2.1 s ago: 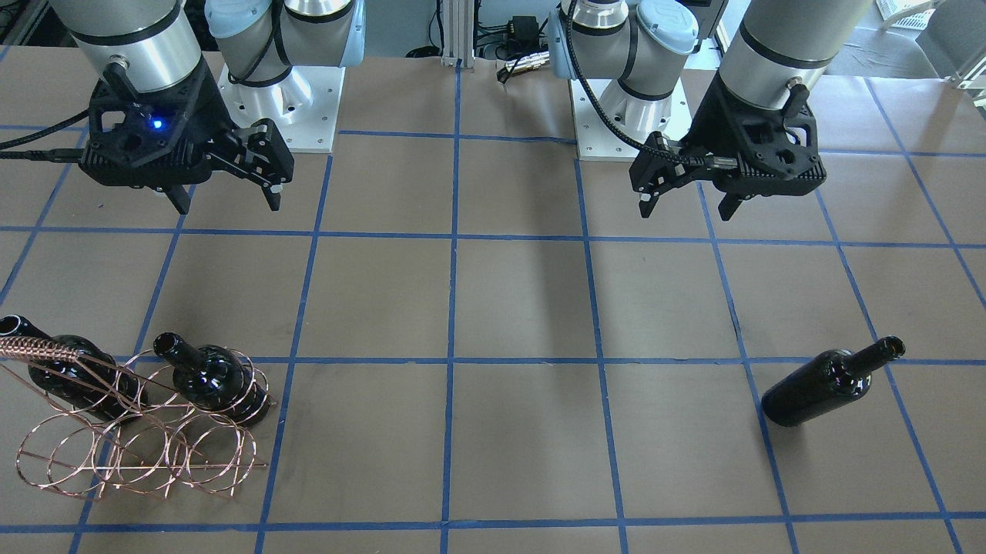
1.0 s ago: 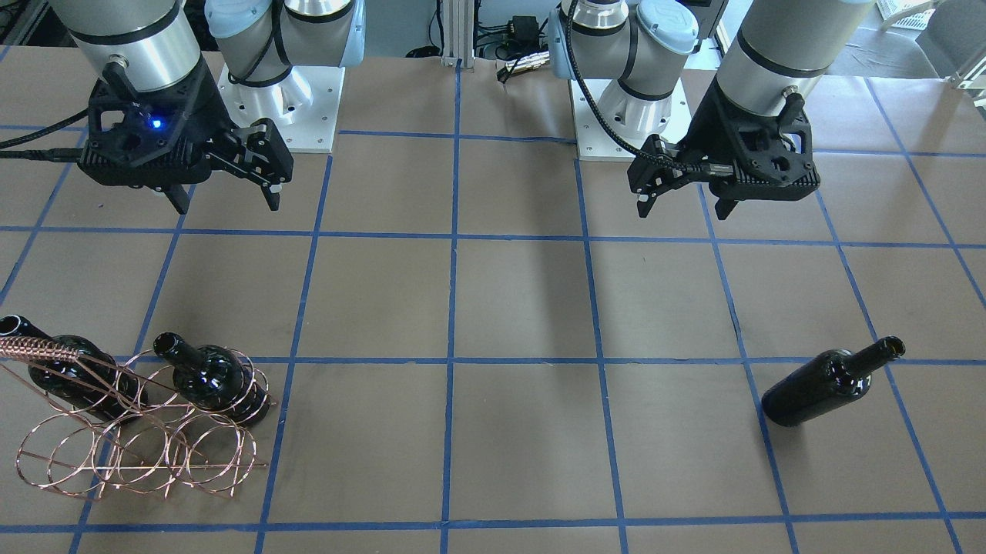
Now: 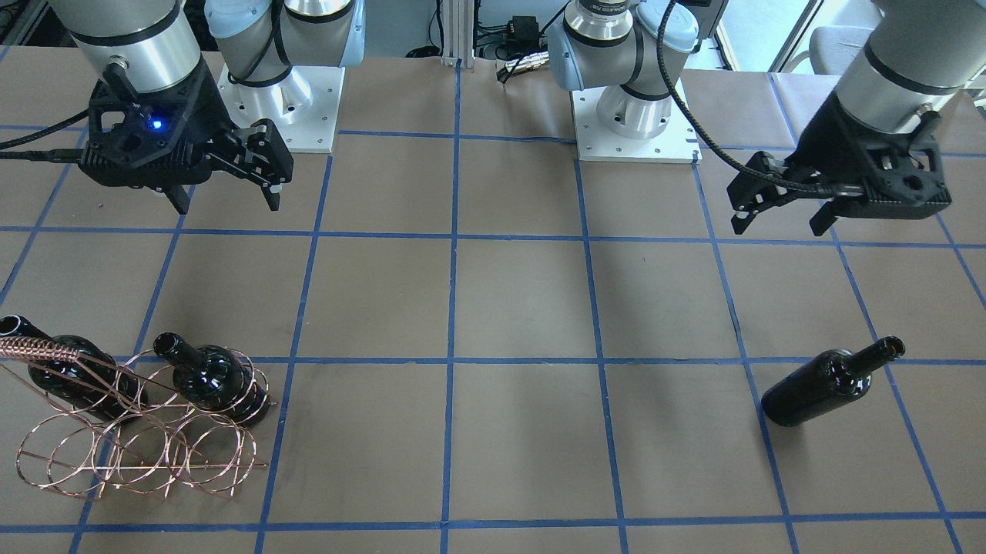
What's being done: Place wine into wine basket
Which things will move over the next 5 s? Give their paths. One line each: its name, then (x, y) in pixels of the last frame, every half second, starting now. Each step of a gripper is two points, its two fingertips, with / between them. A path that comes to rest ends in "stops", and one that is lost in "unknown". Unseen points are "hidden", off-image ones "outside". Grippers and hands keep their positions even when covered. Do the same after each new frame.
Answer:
dark wine bottle: (824, 385) (824, 385) (824, 385) (824, 385) (824, 385) (824, 385) (823, 384) (822, 384) (821, 383) (773, 378) (726, 373)
robot's left gripper: (808, 231)/(736, 230) (904, 283)/(828, 280) (939, 345)/(866, 339) (913, 370)/(848, 363) (888, 371)/(840, 366) (877, 367)/(839, 363) (875, 364)/(839, 360) (871, 358)/(836, 354) (864, 357)/(841, 355) (862, 352)/(838, 351) (782, 343)/(757, 342)

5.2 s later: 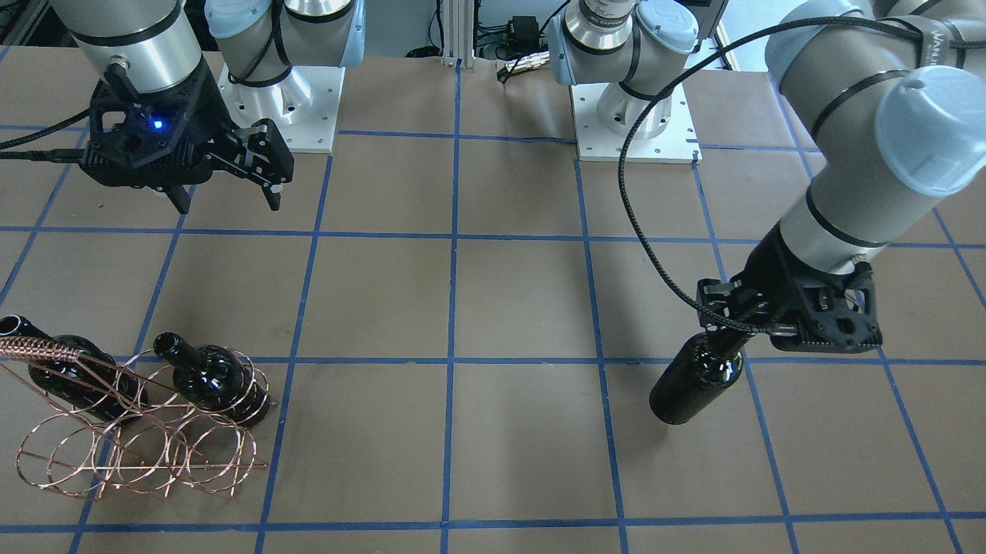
dark wine bottle: (703, 371) (608, 324) (530, 281) (493, 252) (488, 244) stops
robot's left gripper: (727, 336)/(702, 335) (621, 296)/(597, 295) (545, 247)/(522, 245) (508, 218)/(486, 214) (503, 212)/(481, 208) (499, 210)/(478, 207) (499, 212)/(477, 209) (517, 207)/(460, 197) (579, 205)/(507, 199) (711, 237)/(638, 238) (828, 237)/(757, 245)
robot's right gripper: (272, 204)/(189, 206) (273, 204)/(189, 206) (273, 204)/(189, 206) (274, 204)/(191, 206) (273, 204)/(189, 206) (272, 204)/(188, 206) (272, 204)/(188, 206) (271, 204)/(187, 206) (276, 199)/(193, 201) (313, 179)/(230, 183) (440, 183)/(359, 181)

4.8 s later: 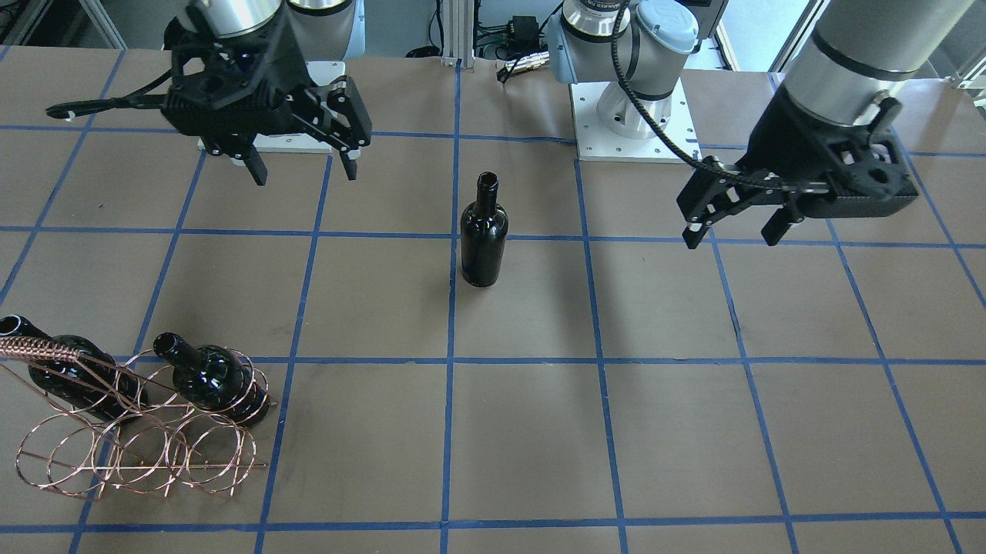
dark wine bottle: (484, 240) (484, 240) (484, 240) (484, 240) (484, 240) (483, 240) (470, 236) (410, 221) (338, 211) (234, 212) (152, 253)
robot's left gripper: (802, 241)/(730, 247) (839, 233)/(769, 241) (839, 231)/(770, 238) (845, 226)/(778, 235) (840, 218)/(773, 227) (846, 216)/(776, 224) (846, 215)/(775, 221) (821, 207)/(747, 210) (759, 202)/(681, 197) (711, 198)/(633, 187) (710, 193)/(632, 182)
robot's right gripper: (393, 178)/(311, 179) (490, 198)/(414, 193) (527, 214)/(460, 208) (520, 210)/(463, 206) (507, 202)/(456, 199) (497, 204)/(471, 202) (497, 203)/(476, 202) (464, 195)/(441, 195) (328, 167)/(302, 167) (162, 171)/(133, 172) (84, 185)/(52, 186)

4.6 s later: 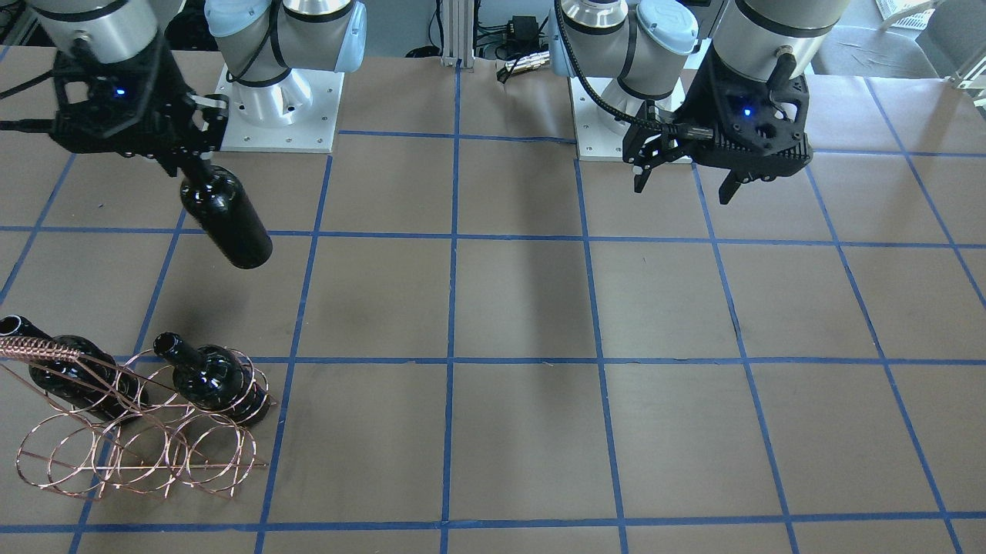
dark wine bottle: (223, 212) (143, 258) (91, 296) (90, 319) (89, 343) (101, 347) (113, 353) (124, 360) (136, 367) stops
robot's right gripper: (151, 171)/(122, 172) (75, 190)/(42, 191) (34, 253)/(0, 255) (35, 285)/(2, 286) (32, 303)/outside (43, 304)/(10, 306) (58, 310)/(26, 312) (71, 317)/(40, 318) (74, 319)/(32, 321) (84, 316)/(5, 320) (112, 258)/(15, 260)

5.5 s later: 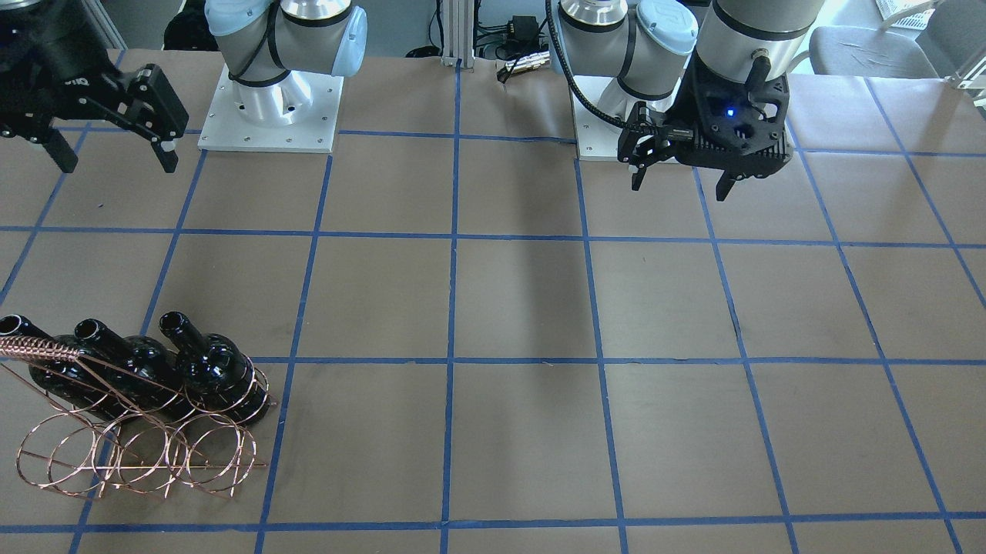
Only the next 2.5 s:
robot's right gripper: (181, 152)/(89, 150) (227, 160)/(138, 154) (253, 181)/(164, 175) (257, 188)/(169, 188) (270, 189)/(184, 188) (277, 178)/(194, 176)

